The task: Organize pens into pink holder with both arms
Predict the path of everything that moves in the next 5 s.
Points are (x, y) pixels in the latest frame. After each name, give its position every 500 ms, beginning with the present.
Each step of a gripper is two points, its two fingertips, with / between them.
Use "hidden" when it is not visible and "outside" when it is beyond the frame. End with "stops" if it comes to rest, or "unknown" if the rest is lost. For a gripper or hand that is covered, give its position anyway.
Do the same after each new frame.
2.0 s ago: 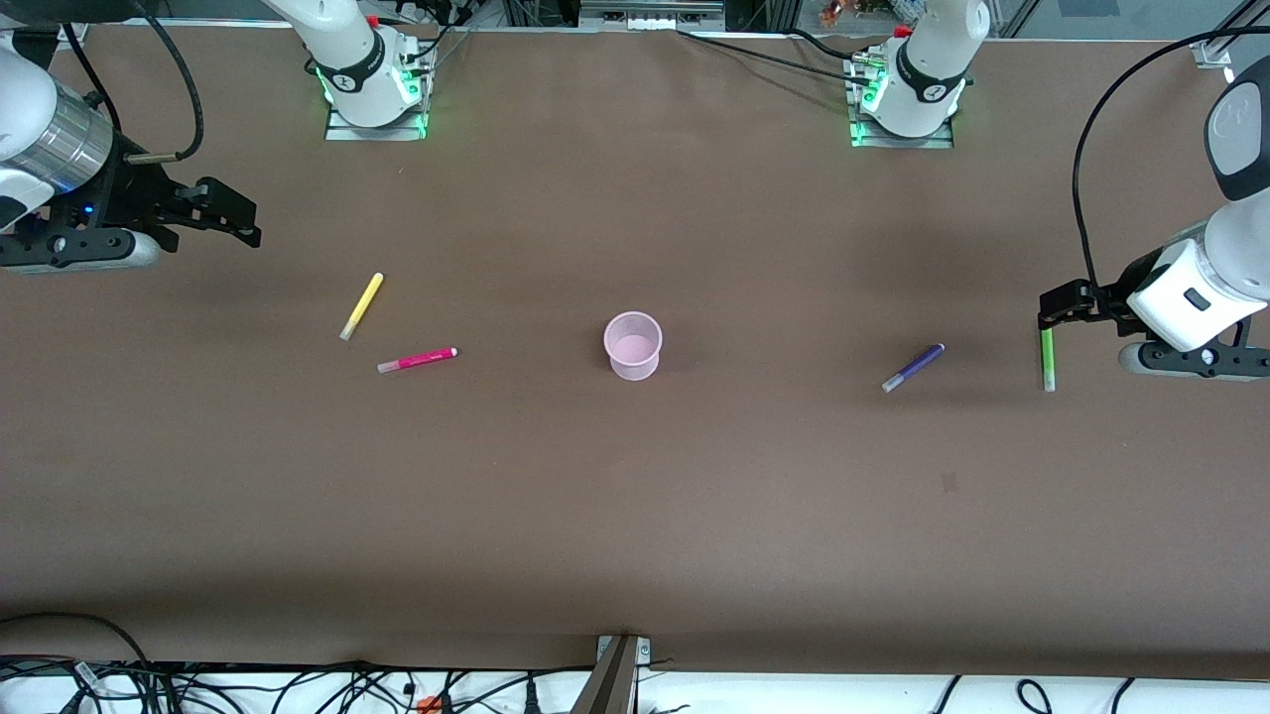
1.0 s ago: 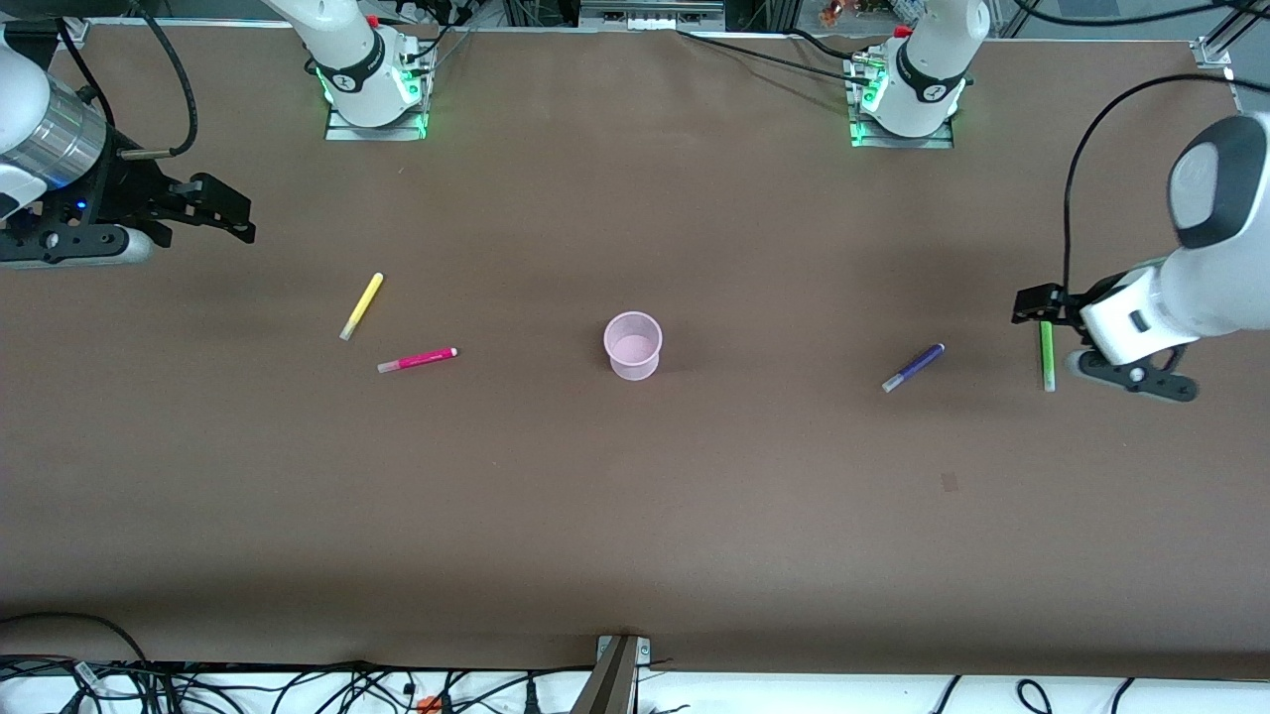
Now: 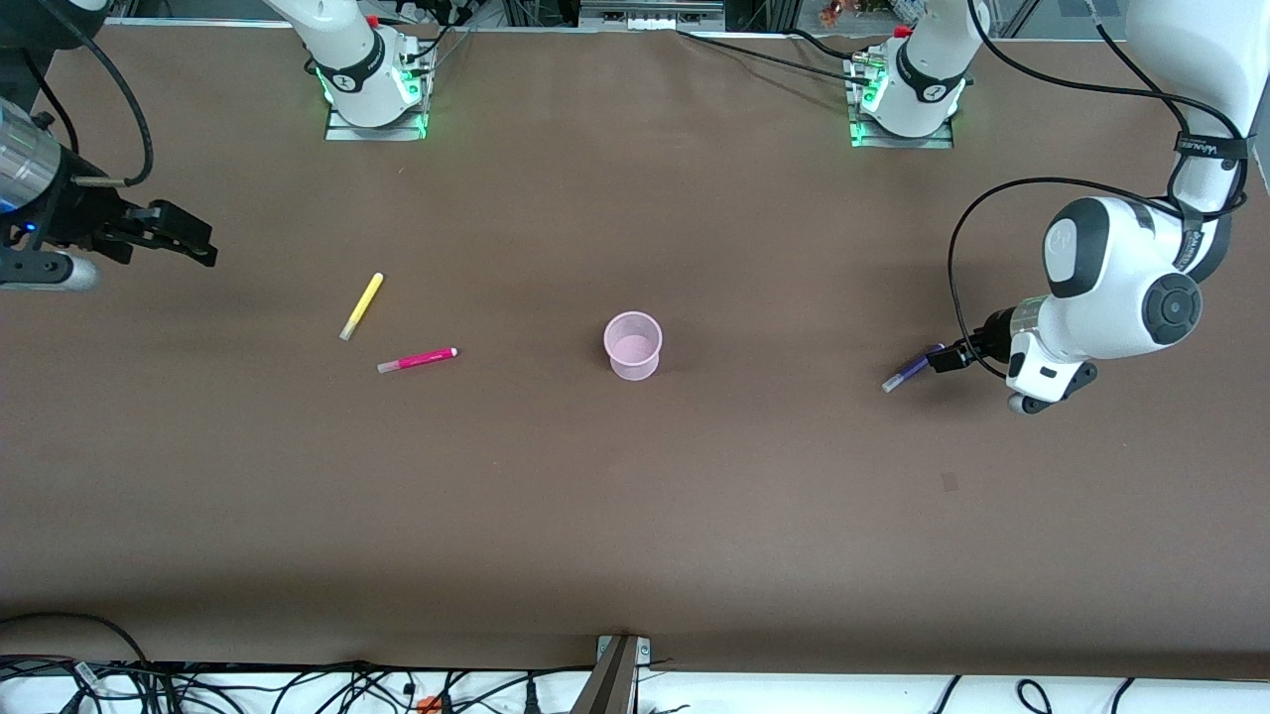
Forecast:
pink pen: (417, 359) (417, 359) (417, 359) (417, 359) (418, 359) (420, 359) (425, 356) (436, 350) (456, 333) (488, 325) (490, 325)
purple pen: (913, 367) (913, 367) (913, 367) (913, 367) (908, 376) (904, 386) (843, 366) (723, 316) (677, 329) (668, 339) (656, 343)
robot's left gripper: (930, 359)/(974, 336) (936, 378)/(951, 329) (933, 387)/(924, 336) (924, 398)/(905, 350) (917, 388)/(909, 369) (913, 390)/(908, 381) (859, 378)/(856, 367) (710, 318)/(712, 308) (670, 332)/(675, 324) (665, 345)/(671, 338) (655, 350)/(661, 343)
robot's right gripper: (133, 257)/(210, 260) (182, 248)/(249, 268) (290, 264)/(342, 298) (373, 321)/(411, 360) (408, 336)/(437, 374) (427, 338)/(445, 363) (437, 347)/(442, 354) (449, 331)/(455, 338) (468, 312)/(474, 319) (498, 301)/(503, 310) (497, 302)/(502, 311)

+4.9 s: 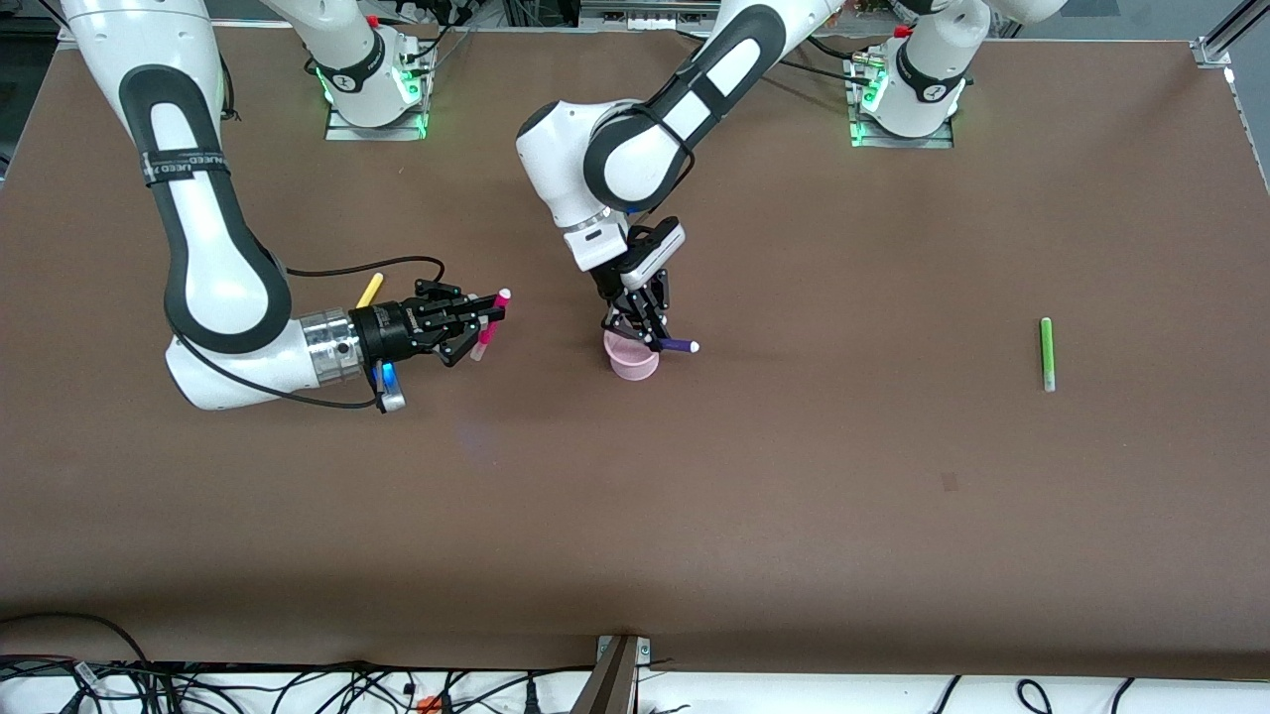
pink pen: (490, 325) (488, 325) (491, 327) (505, 325) (574, 318) (617, 316) (633, 321) (636, 334) stops
robot's left gripper: (656, 349)/(662, 342) (651, 349)/(658, 341) (649, 359)/(674, 328) (709, 371)/(745, 325) (889, 352)/(952, 315) (1011, 324)/(1085, 320) (1020, 301)/(1091, 304) (1015, 307)/(1086, 311) stops
robot's right gripper: (499, 302)/(503, 310) (497, 303)/(501, 311) (498, 304)/(503, 313) (513, 302)/(517, 311) (589, 300)/(593, 310) (644, 290)/(648, 299) (648, 297)/(652, 306) (642, 305)/(649, 325) (584, 326)/(602, 376) (455, 325)/(485, 367) (255, 259)/(319, 270)

